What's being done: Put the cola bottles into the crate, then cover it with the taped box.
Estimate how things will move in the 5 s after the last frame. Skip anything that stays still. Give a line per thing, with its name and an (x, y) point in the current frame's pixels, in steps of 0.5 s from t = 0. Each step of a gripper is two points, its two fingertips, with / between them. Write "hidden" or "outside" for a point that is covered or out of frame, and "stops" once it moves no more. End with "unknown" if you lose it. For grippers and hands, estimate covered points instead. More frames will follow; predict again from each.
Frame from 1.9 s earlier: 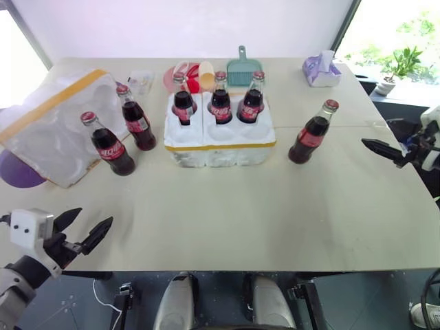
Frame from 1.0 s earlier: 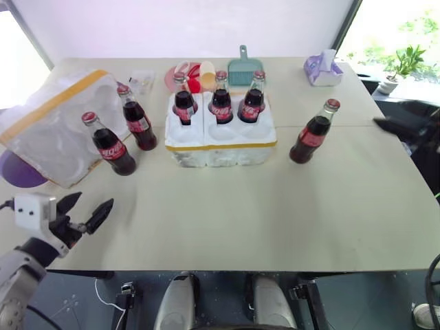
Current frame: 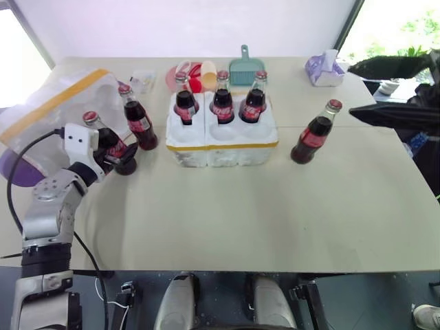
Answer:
glass cola bottle: (110, 146) (131, 149) (197, 102) (223, 105) (224, 121) stops
glass cola bottle: (137, 120) (137, 120) (137, 120) (137, 120) (137, 120) (137, 120) (137, 120) (137, 120) (131, 122) (159, 97) (172, 102)
left gripper: (110, 137)/(137, 143) (140, 142)/(160, 153) (206, 97)/(223, 106) (231, 105)/(246, 113) (229, 107)/(248, 126) (173, 97)/(196, 116) (120, 116)/(149, 127) (131, 113)/(157, 120) (130, 117)/(154, 123) (168, 98)/(187, 106) (174, 87)/(192, 101)
right gripper: (347, 69)/(349, 111) (336, 81)/(339, 123) (329, 87)/(328, 129) (326, 91)/(319, 129) (317, 98)/(311, 134) (310, 101)/(305, 138) (304, 102)/(299, 138) (310, 101)/(302, 136) (311, 99)/(302, 134) (312, 100)/(301, 132) (320, 111)/(307, 141)

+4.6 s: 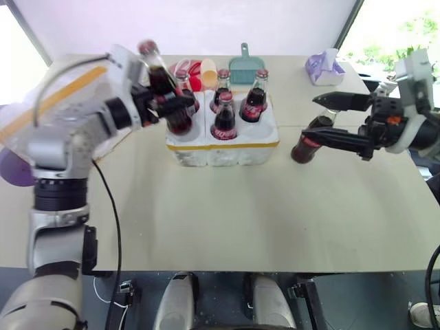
glass cola bottle: (166, 90) (173, 105) (181, 120) (184, 126) stops
glass cola bottle: (313, 134) (313, 134) (313, 134) (313, 134) (313, 134) (316, 134) (324, 63) (264, 103) (255, 124) stops
left gripper: (177, 93)/(195, 101) (173, 85)/(191, 101) (169, 78)/(187, 100) (181, 99)/(200, 132) (196, 117)/(212, 148) (204, 124)/(221, 153) (203, 124)/(221, 153) (202, 122)/(221, 151) (184, 124)/(201, 153) (56, 131)/(78, 164) outside
right gripper: (312, 100)/(301, 132) (322, 114)/(308, 143) (331, 128)/(315, 154) (334, 136)/(314, 154) (324, 131)/(302, 142) (316, 129)/(295, 133) (313, 63)/(291, 67) (258, 105)/(239, 113) (254, 111)/(233, 132) (310, 76)/(302, 109) (307, 49)/(311, 93)

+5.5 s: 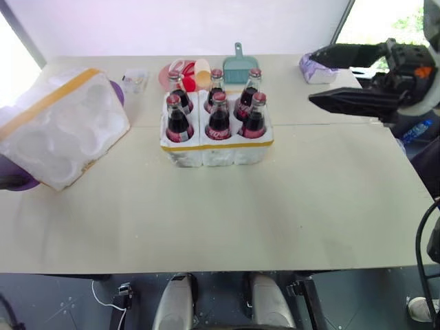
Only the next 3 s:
yellow-taped foam box with purple handles: (62, 126) (60, 71) (98, 10) (214, 49) (218, 91) (217, 97) (217, 99)
left gripper: (0, 153)/(32, 180) (16, 112)/(32, 129) (55, 60)/(60, 67) (141, 65)/(144, 71) (144, 88)/(148, 98) (122, 102)/(142, 128) (107, 129)/(131, 153)
right gripper: (309, 56)/(308, 98) (318, 73)/(312, 111) (323, 82)/(313, 116) (330, 92)/(318, 122) (335, 93)/(320, 121) (337, 112)/(321, 136) (343, 125)/(325, 146)

